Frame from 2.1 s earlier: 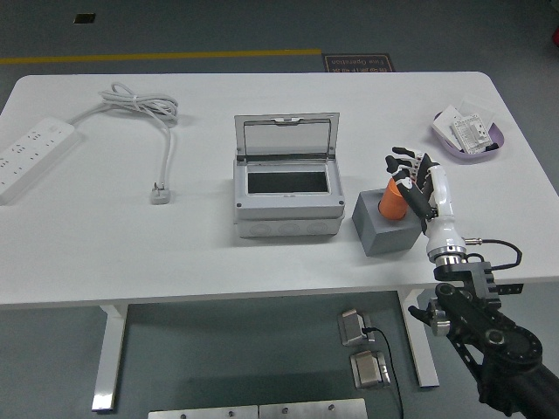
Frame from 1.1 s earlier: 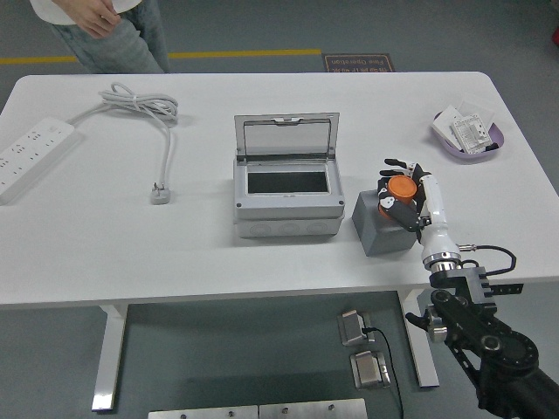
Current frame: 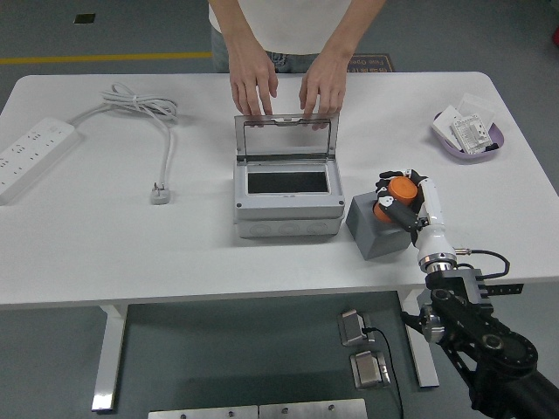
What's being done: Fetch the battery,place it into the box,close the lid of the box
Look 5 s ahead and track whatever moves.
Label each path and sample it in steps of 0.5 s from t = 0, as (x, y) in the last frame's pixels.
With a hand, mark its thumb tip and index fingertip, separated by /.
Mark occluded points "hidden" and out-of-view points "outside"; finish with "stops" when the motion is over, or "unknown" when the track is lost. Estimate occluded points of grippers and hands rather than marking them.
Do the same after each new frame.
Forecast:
orange cylindrical battery: (395, 199) (401, 189) (376, 128) (335, 125) (312, 147) (312, 168) (311, 175) (309, 185) (305, 185) (297, 183) hidden
five-fingered robot hand: (380, 183)/(381, 175) (386, 162)/(384, 156) (348, 107)/(346, 100) (308, 116)/(302, 109) (286, 141)/(281, 136) (286, 159)/(282, 157) (279, 168)/(278, 161) (263, 182)/(275, 156) (258, 182)/(272, 146) (253, 166)/(270, 126) (250, 134)/(266, 92)
human hand on the left: (274, 95)/(269, 116) (273, 114)/(274, 141) (273, 115)/(275, 148) stops
human hand on the right: (302, 107)/(306, 120) (296, 116)/(303, 147) stops

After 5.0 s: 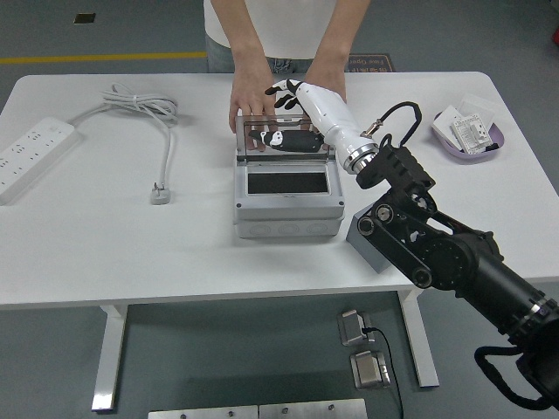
transparent hinged box lid: (286, 137) (286, 137) (286, 143) (287, 161) (288, 176) stops
five-fingered robot hand: (250, 134)/(266, 92) (277, 126)/(297, 95) (268, 150)/(285, 116) (255, 172)/(270, 135) (264, 177)/(280, 142) (294, 159)/(315, 125) (376, 95)/(404, 64) (516, 60)/(540, 45) outside outside outside
human hand on the left: (273, 115)/(275, 148) (273, 115)/(275, 148) (273, 115)/(275, 144) (273, 115)/(275, 142) (244, 92)/(243, 114) (154, 24)/(150, 29) (2, 45)/(4, 61) outside outside outside outside
human hand on the right: (300, 108)/(303, 146) (301, 108)/(303, 147) (301, 108)/(304, 144) (301, 107)/(304, 138) (293, 102)/(296, 125) (266, 88)/(275, 97) outside outside outside outside outside

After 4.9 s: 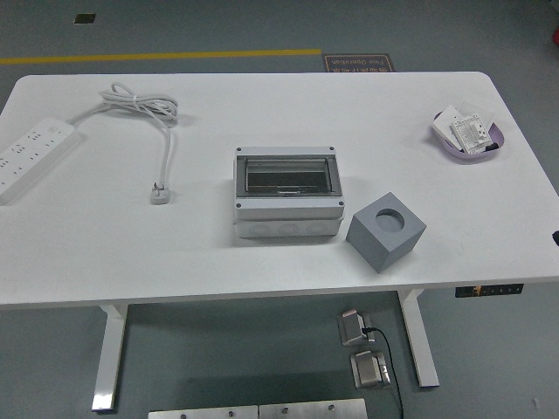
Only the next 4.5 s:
five-fingered robot hand: outside outside outside outside (527, 77)/(528, 66) (489, 89)/(490, 80) (489, 86)/(500, 77) (505, 85)/(519, 73) (507, 88)/(524, 78) (510, 92)/(527, 81)

